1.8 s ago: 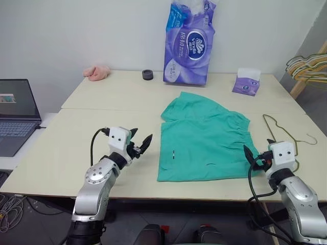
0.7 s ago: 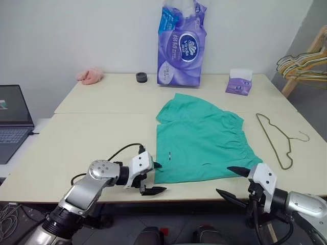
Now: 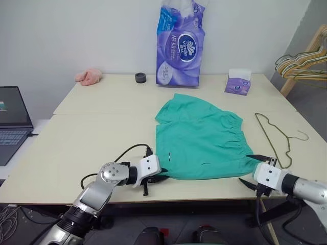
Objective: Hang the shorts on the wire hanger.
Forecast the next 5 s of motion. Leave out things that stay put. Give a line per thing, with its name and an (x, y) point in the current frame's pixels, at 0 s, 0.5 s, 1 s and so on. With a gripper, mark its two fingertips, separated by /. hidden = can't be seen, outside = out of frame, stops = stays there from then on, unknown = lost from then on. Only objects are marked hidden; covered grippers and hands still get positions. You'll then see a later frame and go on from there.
green shorts: (200, 141) (196, 147) (191, 155) (191, 162) (192, 166) (190, 168) (188, 170) (188, 171) (186, 172) stops
olive green wire hanger: (278, 139) (278, 139) (278, 139) (278, 139) (278, 139) (275, 138) (270, 136) (266, 136) (251, 122) (216, 124) (190, 131)
left gripper: (169, 171)/(170, 177) (161, 183)/(162, 186) (152, 202)/(154, 204) (151, 210)/(152, 217) (160, 195)/(160, 216) (174, 168)/(176, 195) (186, 146)/(192, 171) (188, 148)/(193, 174) (172, 118)/(183, 135) (158, 118)/(168, 132) (155, 141)/(160, 157)
right gripper: (239, 178)/(246, 156) (239, 179)/(240, 163) (233, 184)/(231, 176) (231, 188)/(230, 185) (240, 184)/(238, 169) (258, 169)/(263, 150) (275, 155)/(287, 144) (276, 156)/(279, 153) (269, 144)/(271, 141) (243, 136)/(244, 133) (223, 131)/(222, 128)

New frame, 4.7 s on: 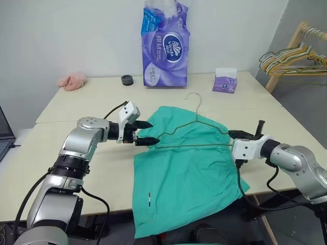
olive green wire hanger: (196, 130) (186, 132) (185, 134) (186, 137) (193, 143) (200, 149) (201, 152) (204, 145) (239, 150) (274, 155) (263, 157)
left gripper: (153, 126)/(160, 141) (157, 151)/(160, 167) (160, 158)/(161, 163) (160, 160)/(161, 163) (165, 159)/(166, 162) (169, 157)/(170, 161) (169, 159)/(170, 163) (170, 135)/(172, 143) (154, 129)/(157, 138) (165, 144)/(167, 154) (165, 145)/(167, 155)
right gripper: (228, 134)/(228, 131) (219, 130)/(219, 127) (217, 130)/(217, 127) (217, 141)/(217, 128) (219, 158)/(220, 142) (222, 174)/(223, 157) (224, 172)/(225, 167) (226, 172)/(227, 169) (252, 186)/(253, 183) (276, 194)/(278, 192) (268, 195)/(269, 193)

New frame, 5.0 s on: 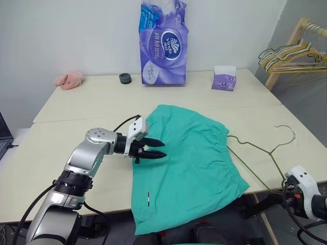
green shorts: (184, 171) (181, 171) (180, 170) (180, 170) (180, 169) (177, 171) (174, 172) stops
olive green wire hanger: (263, 157) (242, 150) (233, 145) (224, 134) (215, 125) (202, 134) (198, 136) (198, 137) stops
left gripper: (165, 145)/(167, 155) (163, 144)/(166, 155) (162, 143)/(165, 154) (163, 135)/(167, 144) (162, 97)/(171, 114) (171, 113)/(170, 133) (168, 127)/(169, 150) (170, 143)/(171, 145) (170, 146)/(171, 149) stops
right gripper: (268, 195)/(269, 193) (253, 185)/(254, 183) (247, 177)/(248, 175) (236, 163)/(237, 161) (231, 150)/(233, 147) (223, 153)/(224, 150) (220, 153)/(222, 150) (221, 153)/(223, 149) (248, 161)/(248, 139) (233, 180)/(244, 168) (225, 179)/(232, 172)

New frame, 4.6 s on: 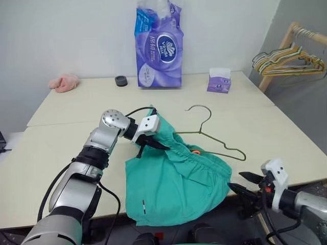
green shorts: (174, 173) (174, 174) (175, 175) (178, 173) (180, 173) (181, 173) (184, 172) (193, 171) stops
olive green wire hanger: (198, 139) (196, 138) (195, 137) (190, 140) (190, 143) (191, 144) (192, 149) (202, 150) (203, 152) (207, 153) (208, 149)
left gripper: (169, 148)/(171, 150) (168, 146)/(169, 149) (167, 145)/(168, 148) (161, 149)/(163, 151) (161, 151)/(163, 153) (161, 152)/(162, 154) (161, 153)/(162, 155) (170, 154)/(172, 156) (172, 155)/(173, 157) (175, 156)/(176, 158) (178, 155)/(179, 157)
right gripper: (227, 183)/(239, 173) (225, 178)/(231, 172) (222, 173)/(223, 170) (231, 171)/(232, 169) (236, 174)/(237, 172) (237, 176)/(239, 174) (237, 172)/(239, 169) (231, 157)/(233, 151) (229, 166)/(236, 149) (229, 171)/(239, 154) (224, 171)/(230, 158)

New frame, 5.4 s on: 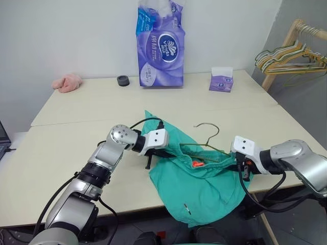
green shorts: (195, 174) (194, 173) (193, 173) (194, 173) (196, 173) (196, 173) (197, 173) (226, 164) (291, 148) (313, 139) (317, 141)
olive green wire hanger: (205, 151) (203, 148) (204, 145) (207, 145) (211, 146) (213, 146) (215, 145) (250, 143) hidden hidden hidden
left gripper: (175, 155)/(176, 157) (171, 147)/(176, 155) (161, 130)/(167, 145) (160, 132)/(163, 139) (159, 129)/(160, 132) (159, 129)/(161, 134) (159, 127)/(163, 138) (188, 118)/(193, 131) (256, 118)/(264, 137) (273, 86)/(285, 107) (283, 78)/(295, 100)
right gripper: (225, 168)/(227, 165) (223, 168)/(225, 165) (224, 168)/(226, 165) (228, 169)/(230, 167) (232, 172)/(234, 169) (232, 172)/(234, 169) (233, 172)/(235, 169) (251, 176)/(253, 174) outside outside outside

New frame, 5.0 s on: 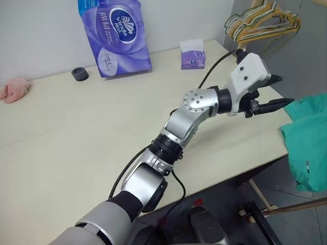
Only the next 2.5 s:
green shorts: (317, 141) (318, 143) (320, 145) (321, 148) (321, 149) (320, 157)
left gripper: (283, 78)/(295, 100) (313, 88)/(321, 113) (316, 80)/(325, 107) (315, 81)/(323, 108) (224, 92)/(237, 106) (133, 109)/(150, 111)

